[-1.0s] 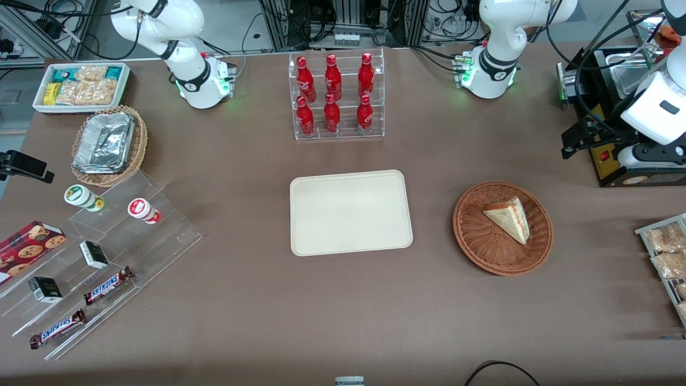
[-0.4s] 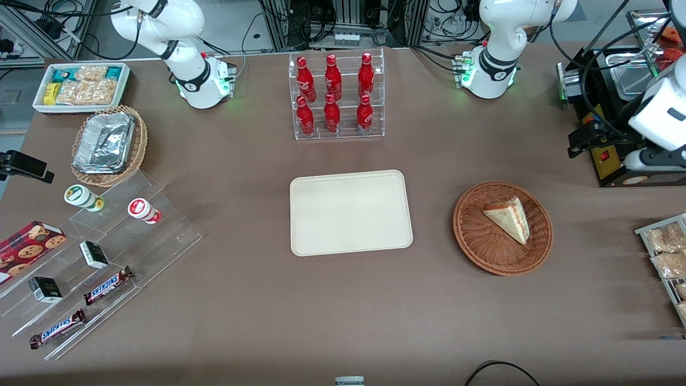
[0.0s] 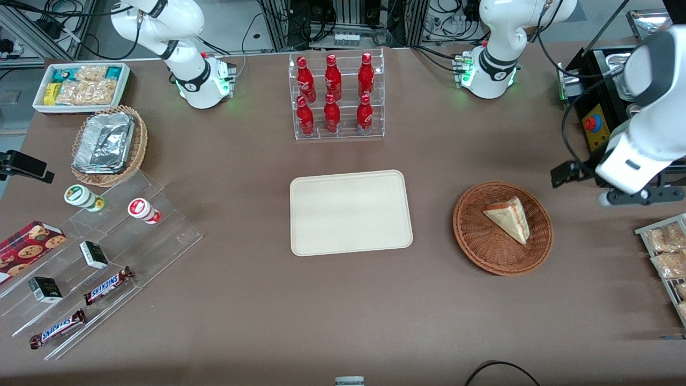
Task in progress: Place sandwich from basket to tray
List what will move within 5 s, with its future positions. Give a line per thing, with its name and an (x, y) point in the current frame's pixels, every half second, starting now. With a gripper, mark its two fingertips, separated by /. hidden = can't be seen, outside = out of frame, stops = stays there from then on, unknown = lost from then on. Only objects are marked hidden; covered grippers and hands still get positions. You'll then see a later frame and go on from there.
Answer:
triangular sandwich: (510, 219) (510, 219) (510, 219) (510, 219) (511, 218) (513, 217) (457, 212) (390, 206) (352, 203) stops
gripper: (556, 184)/(595, 180) (532, 217)/(558, 202) (513, 221)/(533, 203) (505, 220)/(524, 201) (503, 218)/(515, 205) (513, 210)/(518, 205) (437, 191)/(444, 188) (371, 189)/(377, 189) (350, 194)/(355, 194) (342, 193)/(357, 192) (344, 187)/(376, 181)

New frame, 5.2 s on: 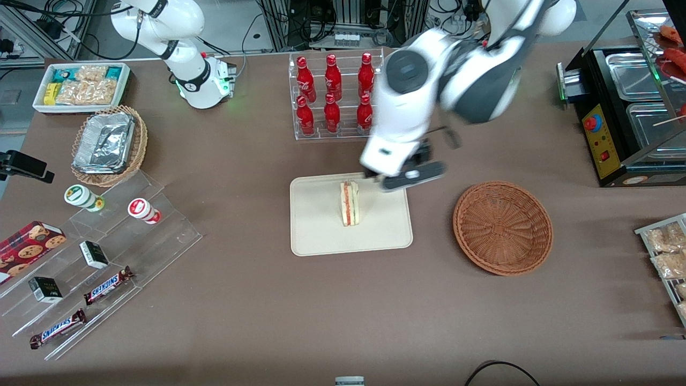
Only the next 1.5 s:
gripper: (376, 180)/(412, 169) (482, 153)/(524, 142) (571, 129)/(618, 126) (577, 138)/(624, 138)

